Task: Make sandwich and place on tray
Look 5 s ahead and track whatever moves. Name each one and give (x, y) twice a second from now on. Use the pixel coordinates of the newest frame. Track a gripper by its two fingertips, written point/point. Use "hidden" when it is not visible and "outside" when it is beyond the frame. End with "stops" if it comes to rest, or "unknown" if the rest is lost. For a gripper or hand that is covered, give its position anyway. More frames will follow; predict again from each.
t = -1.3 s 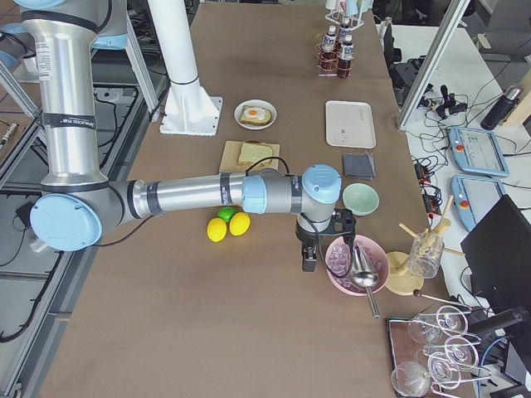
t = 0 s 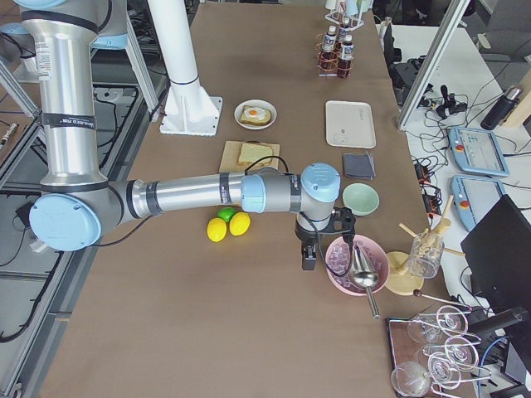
robot's right gripper: (304, 239)/(305, 266) (301, 234)/(302, 262) (300, 232)/(299, 260) (303, 222)/(307, 250) (301, 193)/(304, 218) (291, 156)/(292, 177) (276, 137)/(273, 155) (265, 146)/(263, 163) (261, 152)/(258, 167) (259, 155)/(256, 169) (258, 158)/(255, 170)

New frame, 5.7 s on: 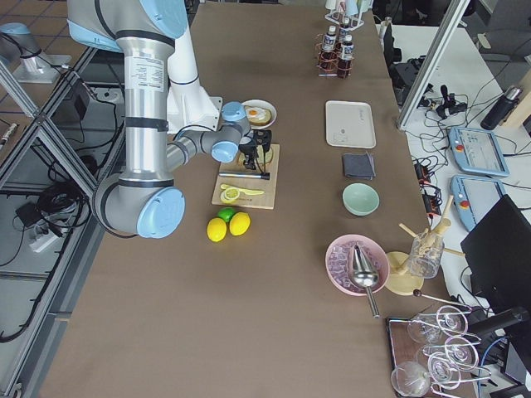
plain bread slice: (256, 154) (257, 149) (258, 143) (257, 121) (256, 100) (255, 100) (254, 102) (255, 106) stops
robot's right gripper: (256, 158)/(254, 169) (256, 159)/(255, 163) (259, 148)/(258, 150) (267, 126)/(267, 127) (256, 102)/(256, 103) (248, 102)/(248, 103) (251, 104)/(250, 105) (255, 106)/(255, 107) (256, 112)/(255, 113) stops

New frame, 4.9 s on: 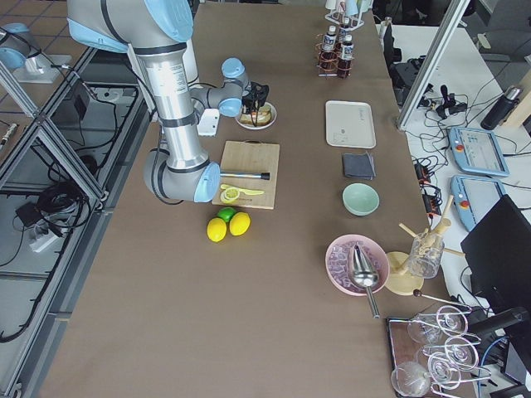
robot's left gripper: outside/(295, 1) outside/(295, 1) outside/(295, 1) outside/(295, 1) outside/(295, 1) outside/(294, 1) (292, 12)/(291, 13) (286, 35)/(286, 36) (277, 66)/(277, 68) (269, 87)/(267, 92) (267, 90)/(266, 95)
robot's right gripper: (254, 111)/(254, 112) (254, 112)/(254, 113) (254, 112)/(254, 114) (256, 107)/(252, 118) (260, 103)/(255, 119) (274, 112)/(269, 129) (282, 138)/(278, 155) (285, 168)/(284, 187) (281, 201)/(281, 223) (281, 234)/(280, 259) (290, 242)/(290, 270)

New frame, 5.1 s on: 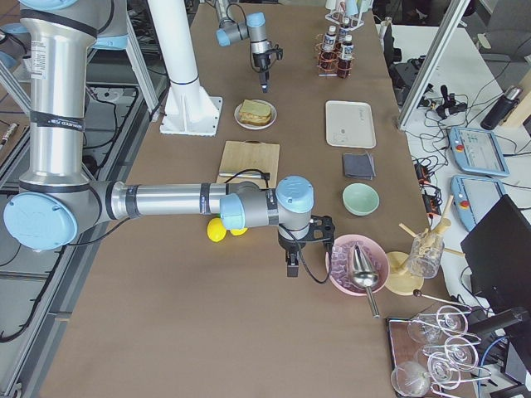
plain bread slice: (256, 109) (256, 109) (256, 109) (256, 109) (256, 109) (256, 109) (255, 109) (255, 109) (256, 108) (266, 104) (288, 99)
round white plate: (256, 114) (256, 114) (256, 114) (256, 114) (256, 114) (256, 114) (255, 114) (255, 114) (256, 113) (266, 110) (288, 105)
bread slice with fried egg: (256, 115) (256, 115) (256, 115) (256, 115) (256, 115) (256, 115) (255, 115) (255, 115) (256, 114) (266, 111) (288, 106)
robot's left gripper: (268, 90)/(266, 95) (268, 91)/(266, 97) (269, 98)/(267, 103) (269, 101)/(267, 105) (267, 100)/(265, 103) (265, 102)/(263, 104) (259, 104)/(258, 107) (257, 106)/(257, 106) (259, 105)/(259, 105) (266, 99)/(266, 99) (285, 89)/(285, 89)
robot's right gripper: (291, 246)/(291, 274) (277, 265)/(279, 294) stops

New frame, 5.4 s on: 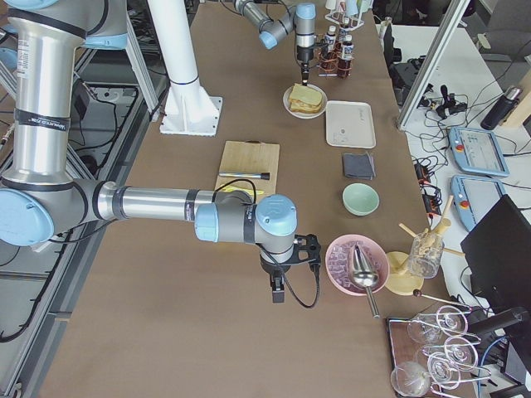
plain bread slice: (305, 95) (323, 101) (340, 108) (352, 114) (352, 119) stops
round white plate: (305, 101) (322, 107) (339, 113) (351, 118) (351, 123) stops
bread slice with fried egg: (305, 102) (323, 108) (340, 114) (352, 120) (352, 125) stops
robot's left gripper: (304, 89)/(304, 90) (326, 94)/(327, 94) (339, 100)/(339, 100) (345, 107)/(345, 107) (344, 107)/(346, 111) (334, 96)/(338, 102) (307, 76)/(310, 81) (293, 52)/(292, 58) (298, 21)/(294, 27) (296, 1)/(292, 7) outside/(290, 4)

